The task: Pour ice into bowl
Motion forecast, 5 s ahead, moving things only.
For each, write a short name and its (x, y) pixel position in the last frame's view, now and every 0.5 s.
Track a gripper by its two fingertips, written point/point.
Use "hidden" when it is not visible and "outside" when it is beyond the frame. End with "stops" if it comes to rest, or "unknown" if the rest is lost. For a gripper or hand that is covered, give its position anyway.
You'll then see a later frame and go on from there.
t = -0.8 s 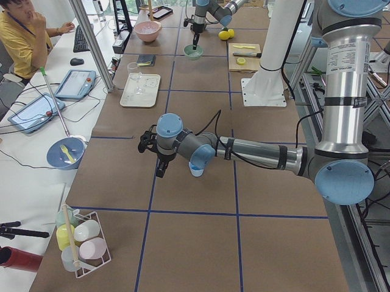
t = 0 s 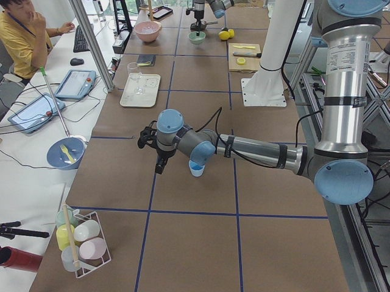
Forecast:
robot's left gripper: (161, 171)/(168, 154) (161, 171)/(168, 153) (161, 171)/(168, 153) (161, 171)/(168, 154) (158, 174)/(167, 157) (148, 193)/(159, 174) (152, 201)/(161, 179) (154, 203)/(162, 181) (158, 208)/(166, 186) (169, 214)/(175, 191) (177, 217)/(181, 194)
robot's right gripper: (199, 36)/(199, 36) (199, 36)/(199, 36) (199, 36)/(199, 36) (195, 27)/(196, 25) (191, 13)/(192, 10) (189, 4)/outside (190, 3)/outside (191, 3)/outside (194, 3)/outside (196, 6)/(195, 1) (197, 6)/(196, 2)

